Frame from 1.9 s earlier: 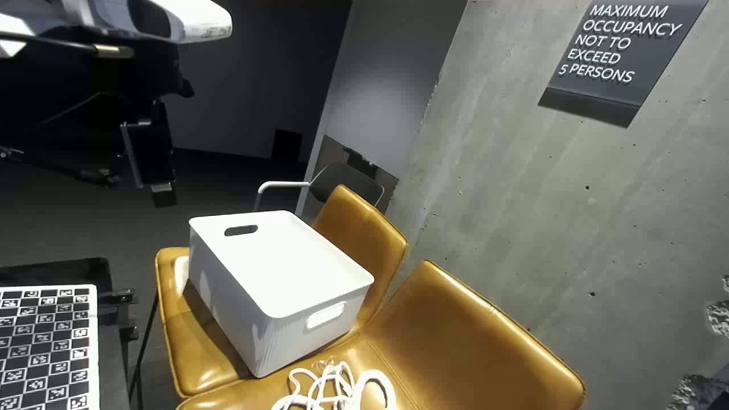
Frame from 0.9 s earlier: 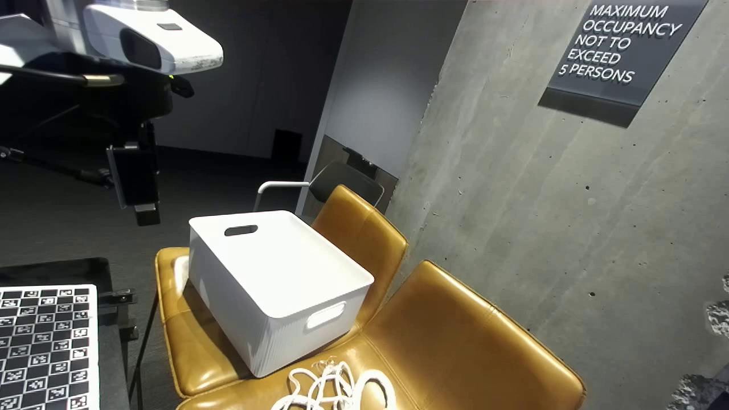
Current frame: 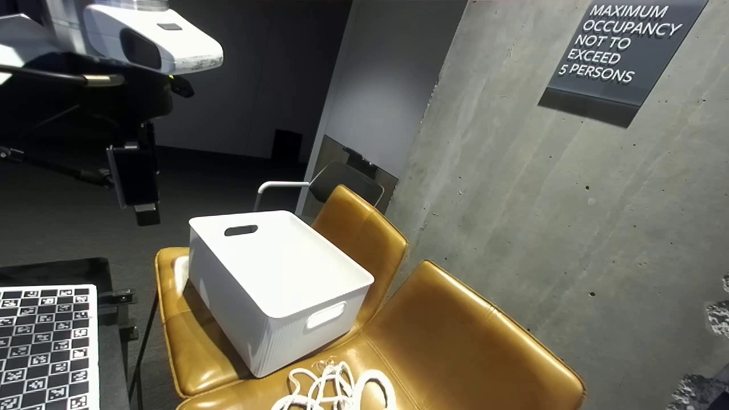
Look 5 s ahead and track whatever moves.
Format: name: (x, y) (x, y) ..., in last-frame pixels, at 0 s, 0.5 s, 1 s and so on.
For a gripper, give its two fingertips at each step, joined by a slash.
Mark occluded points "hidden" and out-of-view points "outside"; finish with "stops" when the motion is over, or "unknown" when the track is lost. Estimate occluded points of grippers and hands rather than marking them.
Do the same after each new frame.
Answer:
gripper: (149, 222)/(146, 182) (149, 222)/(146, 182) (149, 222)/(146, 182) (149, 222)/(146, 182) (174, 230)/(170, 189) (248, 358)/(240, 284) outside/(318, 344) outside/(365, 370) outside outside outside

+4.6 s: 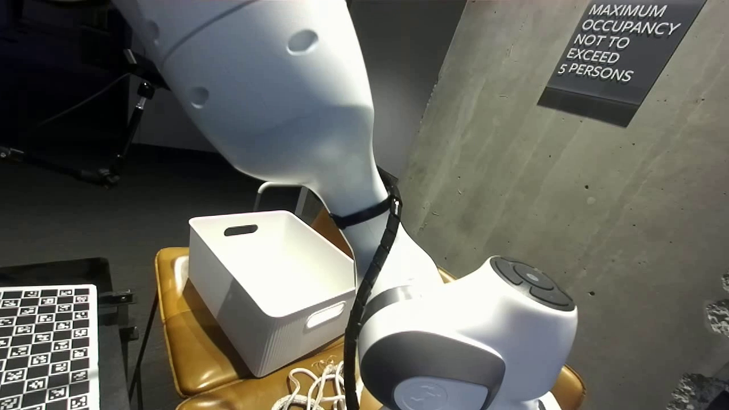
thick white braided rope: hidden hidden hidden hidden hidden hidden hidden hidden (386, 397) (379, 327) (372, 252)
white braided rope: hidden hidden hidden hidden hidden hidden hidden hidden (385, 405) (362, 355) (356, 308)
gripper: outside outside outside outside outside outside outside outside (441, 381)/(436, 377) (416, 261)/(410, 259) (403, 169)/(398, 168)

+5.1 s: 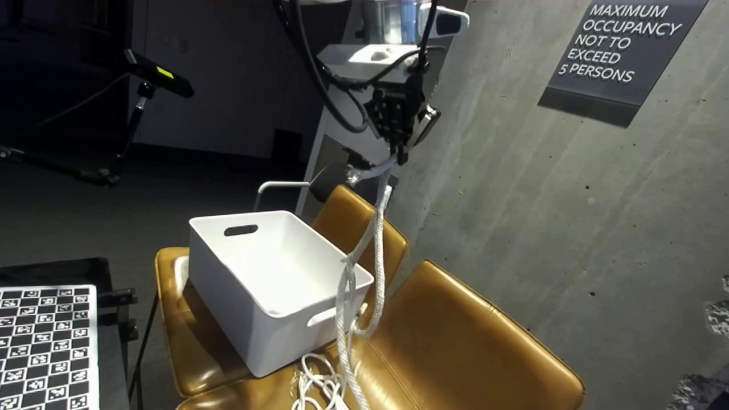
thick white braided rope: (371, 243) (392, 284) (412, 326) (430, 365) (426, 371) (422, 378) (444, 388) (473, 375) (486, 330) (474, 351) hidden
white braided rope: (355, 302) (367, 328) (379, 355) (390, 380) (388, 386) (385, 392) (407, 397) (432, 391) (447, 360) (426, 371) hidden
gripper: (403, 164)/(398, 163) (418, 131)/(412, 130) (521, 183)/(512, 181) (499, 324)/(490, 319) (461, 362)/(453, 356) (470, 360)/(463, 354) (469, 389)/(461, 383) (530, 345)/(523, 340) (566, 237)/(558, 233) (528, 298)/(521, 293) outside

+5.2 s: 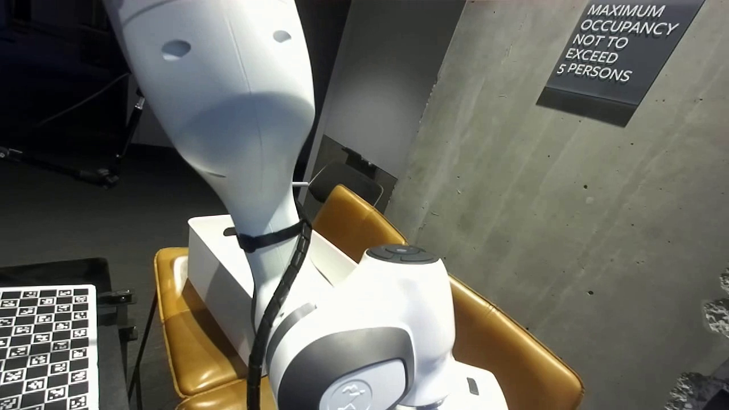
thick white braided rope: hidden hidden hidden (425, 318) (374, 396) hidden hidden hidden hidden hidden hidden
white braided rope: hidden (367, 407) (385, 380) (401, 356) (373, 401) hidden hidden hidden hidden hidden hidden
gripper: outside outside (489, 303)/(483, 299) (485, 263)/(479, 259) (480, 288)/(455, 271) (467, 329)/(419, 288) outside/(404, 394) outside outside outside outside

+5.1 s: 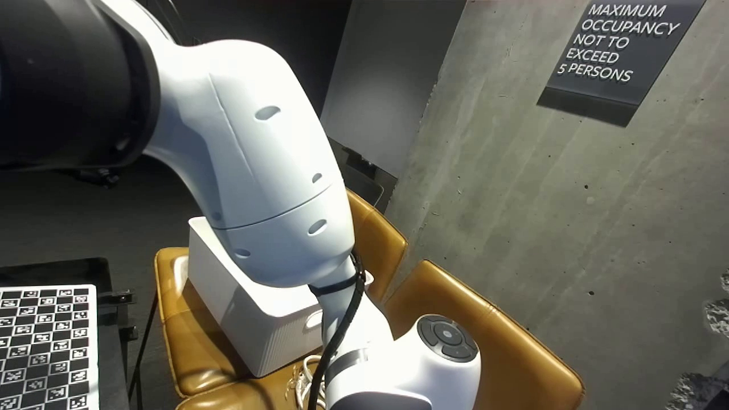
thick white braided rope: hidden hidden hidden hidden hidden (417, 274) (362, 266) (307, 236) (297, 207) (277, 248) (276, 247)
gripper: outside outside outside outside (464, 348)/(460, 344) (468, 253)/(463, 250) (396, 217)/(392, 214) (324, 185)/(321, 182) (309, 153)/(307, 150) (282, 209)/(281, 206) (269, 224)/(269, 221)

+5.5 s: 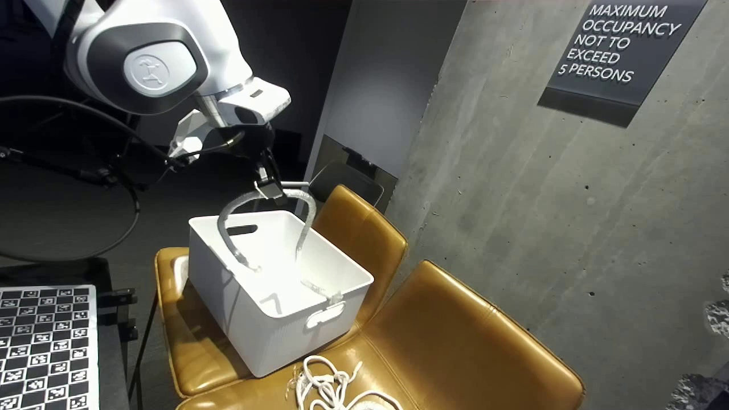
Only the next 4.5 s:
thick white braided rope: (277, 243) (290, 240) (277, 287) (273, 287) stops
gripper: (283, 202)/(282, 199) (297, 202)/(296, 199) (299, 207)/(298, 197) (294, 216)/(293, 193) (276, 265)/(282, 234) (296, 302)/(305, 262) (340, 336)/(345, 286) (350, 409)/(354, 343) outside/(343, 397) outside/(360, 392)

